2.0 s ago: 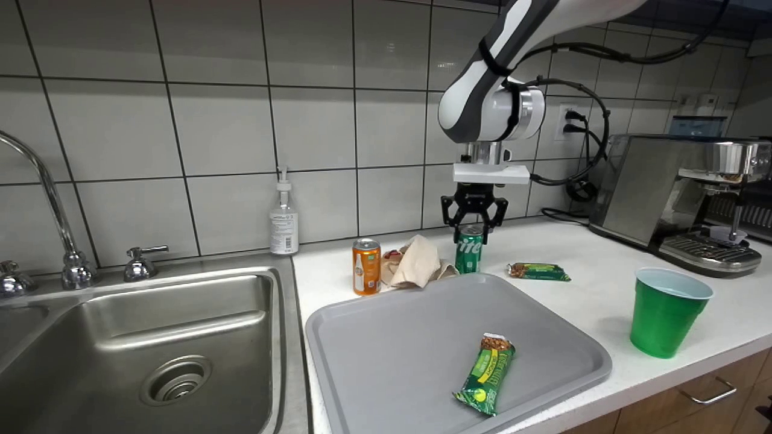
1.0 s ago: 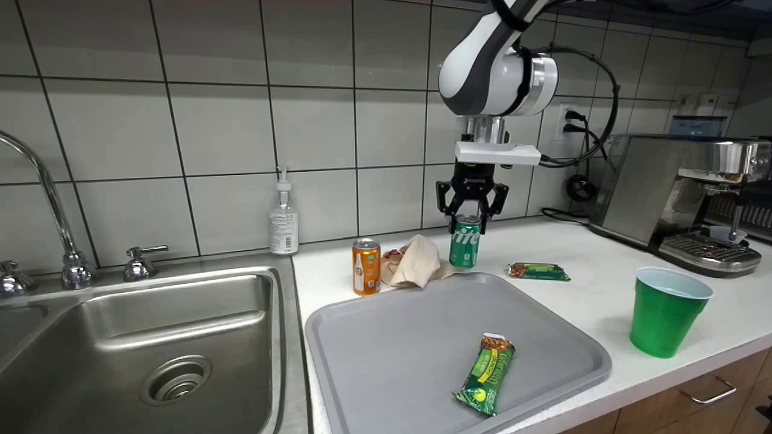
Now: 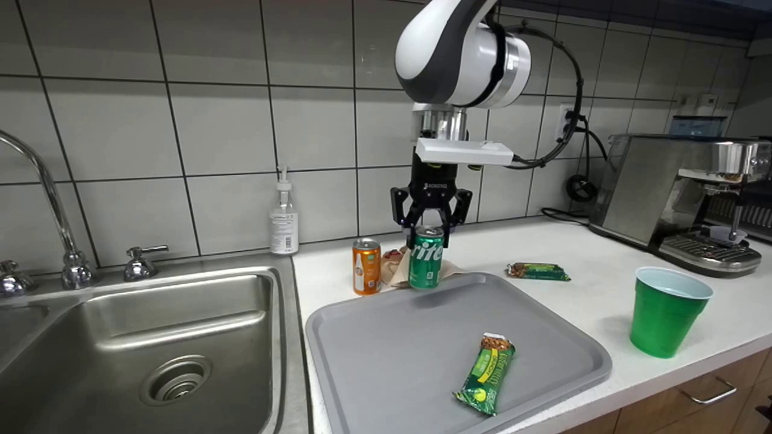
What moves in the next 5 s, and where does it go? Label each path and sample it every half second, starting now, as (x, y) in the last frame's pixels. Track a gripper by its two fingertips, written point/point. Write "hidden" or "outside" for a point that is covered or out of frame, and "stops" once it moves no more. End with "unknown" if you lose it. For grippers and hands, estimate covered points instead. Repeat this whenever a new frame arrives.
green Sprite can: (426, 258) (406, 267) (390, 280) (386, 298) (386, 310) (387, 314) stops
gripper: (442, 246)/(413, 248) (422, 253)/(391, 256) (407, 265)/(375, 269) (403, 281)/(370, 288) (402, 293)/(370, 301) (402, 295)/(371, 305) (407, 292)/(367, 305) (409, 283)/(363, 297) (412, 268)/(366, 279) (425, 250)/(379, 258) (447, 245)/(403, 252)

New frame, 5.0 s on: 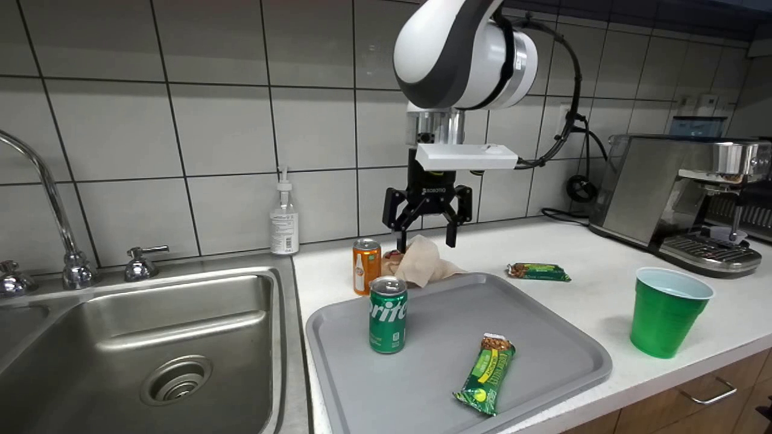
gripper: (447, 245)/(403, 252) (468, 244)/(426, 249) (488, 243)/(445, 247) (507, 244)/(465, 248) (516, 248)/(473, 251) (516, 249)/(473, 251) (521, 255)/(477, 256) (531, 255)/(487, 254) (538, 261)/(496, 257) (546, 266)/(506, 260) (551, 269)/(514, 261)

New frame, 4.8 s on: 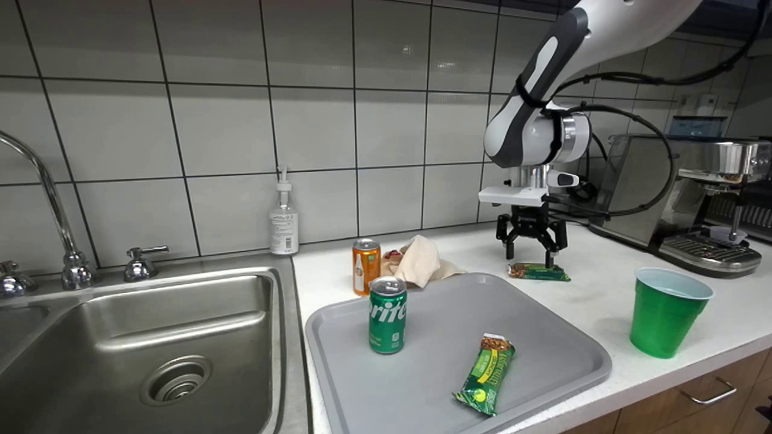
green granola bar: (538, 271) (538, 271) (538, 271) (538, 271) (537, 271) (535, 270) (533, 267) (524, 262) (510, 260) (493, 265) (482, 273)
gripper: (549, 267)/(511, 260) (552, 273)/(518, 264) (551, 277)/(519, 267) (549, 277)/(521, 268) (539, 275)/(526, 271) (539, 274)/(526, 270) (536, 273)/(523, 268) (526, 266)/(513, 262) (514, 266)/(499, 262) (497, 269)/(480, 266) (483, 278)/(465, 275)

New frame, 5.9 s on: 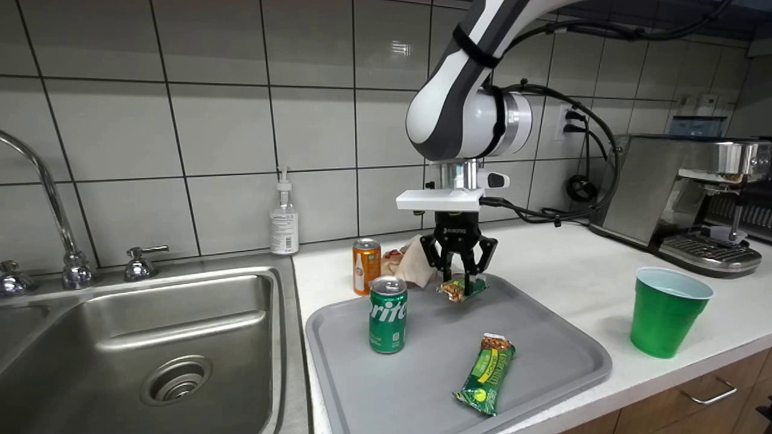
green granola bar: (462, 288) (463, 311) stops
gripper: (468, 294)/(449, 291) (477, 293)/(444, 289) (492, 286)/(444, 282) (521, 278)/(470, 275) (556, 275)/(502, 271) (584, 276)/(527, 271) (595, 275)/(538, 270) (595, 263)/(539, 257) (614, 250)/(555, 245) (618, 251)/(559, 246) (619, 247)/(560, 242)

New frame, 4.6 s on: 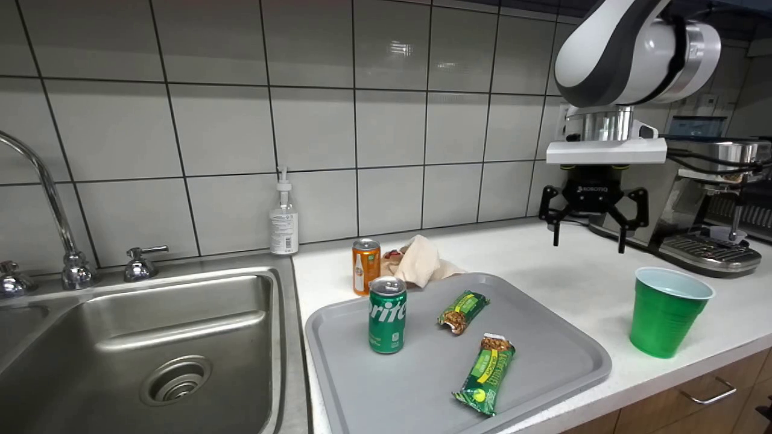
green plastic cup: (667, 311) (667, 311) (667, 311) (667, 311) (667, 311) (667, 311) (661, 310) (654, 308) (644, 299) (633, 289) (619, 281)
gripper: (618, 251)/(559, 246) (621, 245)/(562, 239) (639, 242)/(577, 235) (650, 255)/(585, 247) (651, 266)/(586, 257) (648, 281)/(584, 271) (645, 289)/(586, 280) (625, 294)/(603, 290) (616, 290)/(612, 289) (613, 275)/(609, 274) (593, 264)/(589, 263)

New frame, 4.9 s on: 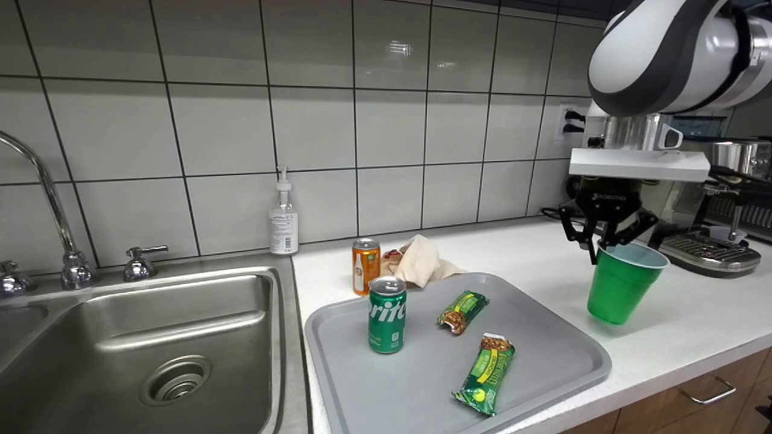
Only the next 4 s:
green plastic cup: (624, 281) (590, 279) (569, 291) (567, 298) (564, 306) (562, 311) stops
gripper: (597, 265)/(593, 264) (563, 264)/(559, 264) (542, 275)/(538, 275) (539, 286)/(535, 286) (537, 291)/(533, 291) (544, 292)/(524, 293) (560, 283)/(506, 284) (560, 255)/(501, 254) (574, 236)/(516, 237)

